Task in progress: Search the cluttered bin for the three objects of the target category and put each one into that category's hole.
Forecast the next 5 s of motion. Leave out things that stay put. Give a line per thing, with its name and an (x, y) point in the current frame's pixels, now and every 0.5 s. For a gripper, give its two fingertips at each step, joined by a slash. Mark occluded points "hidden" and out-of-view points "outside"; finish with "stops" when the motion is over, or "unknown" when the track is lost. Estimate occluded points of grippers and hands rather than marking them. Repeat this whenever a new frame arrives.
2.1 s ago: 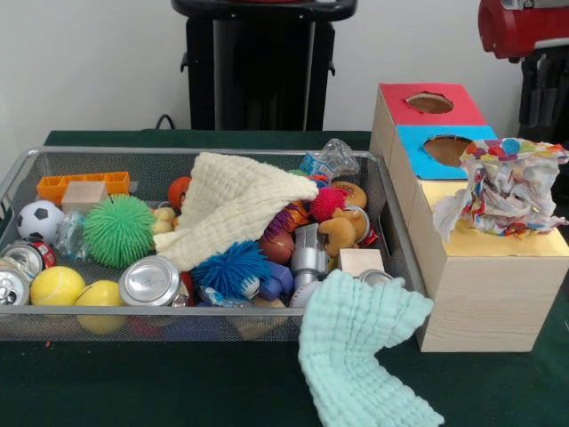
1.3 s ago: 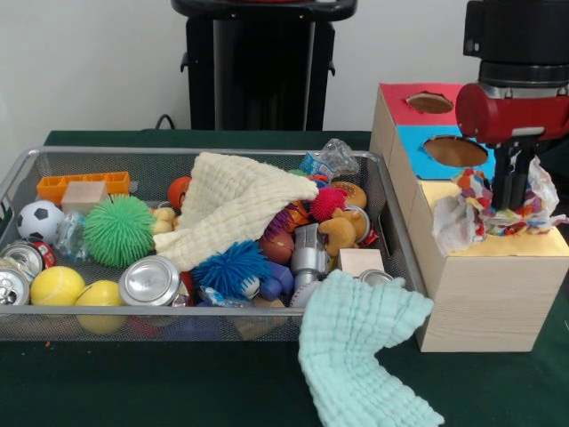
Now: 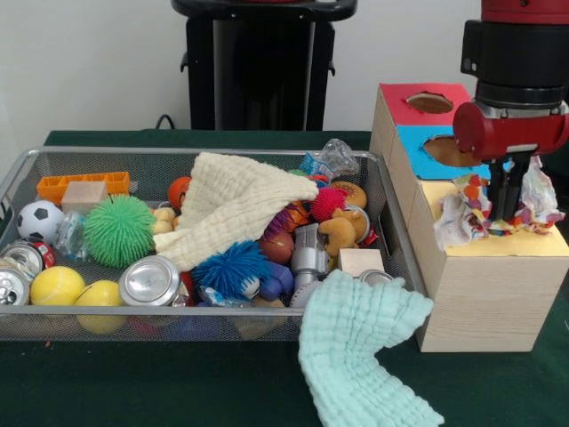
crumpled colorful polka-dot paper: (500, 206) (501, 208) (494, 212) (491, 219) (487, 222) (488, 221) (490, 213) (490, 210) stops
gripper: (499, 219)/(499, 219) (502, 223)/(502, 223) (495, 239)/(495, 239) (485, 262)/(485, 262) (492, 268)/(492, 268) (492, 268)/(492, 268) (490, 237)/(490, 237) (503, 207)/(503, 207) (505, 199)/(505, 199) (510, 172)/(510, 172) (507, 166)/(507, 166)

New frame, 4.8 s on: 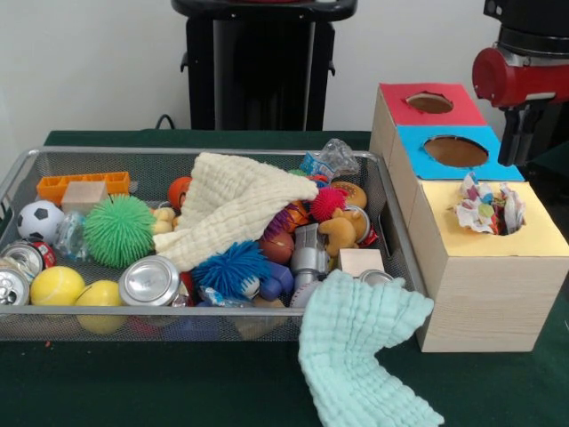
gripper: (510, 166)/(510, 166) (501, 168)/(501, 168) (481, 174)/(481, 174) (472, 191)/(472, 191) (465, 203)/(465, 203) (466, 204)/(466, 204) (466, 204)/(466, 204) (467, 204)/(467, 204) (468, 205)/(468, 205) (473, 215)/(473, 215) (474, 231)/(474, 231)

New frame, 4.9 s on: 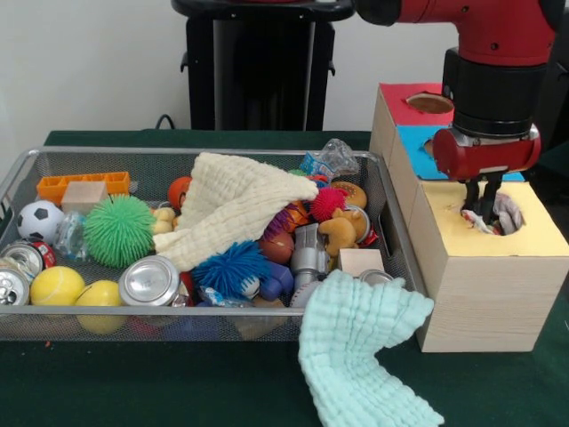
gripper: (474, 230)/(474, 230) (476, 237)/(476, 237) (484, 256)/(484, 256) (499, 270)/(499, 270) (498, 272)/(498, 272) (496, 270)/(496, 270) (489, 247)/(489, 247) (491, 236)/(491, 236) (492, 231)/(492, 231) (496, 220)/(496, 220) (505, 198)/(505, 198)

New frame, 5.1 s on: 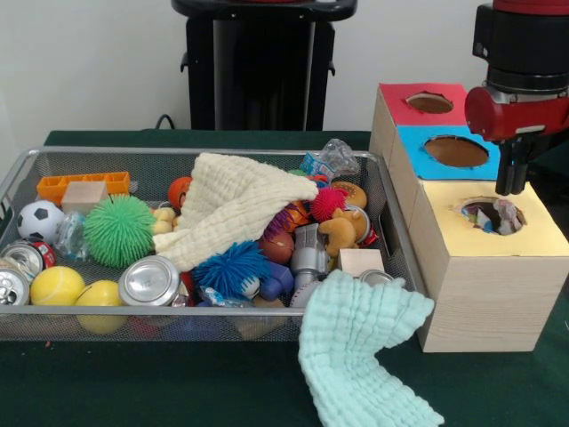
gripper: (508, 195)/(508, 195) (513, 191)/(513, 191) (502, 201)/(502, 201) (502, 203)/(502, 203) (502, 203)/(502, 203) (503, 203)/(503, 203) (503, 204)/(503, 204) (495, 202)/(495, 202) (491, 226)/(491, 226) (484, 251)/(484, 251) (484, 253)/(484, 253)

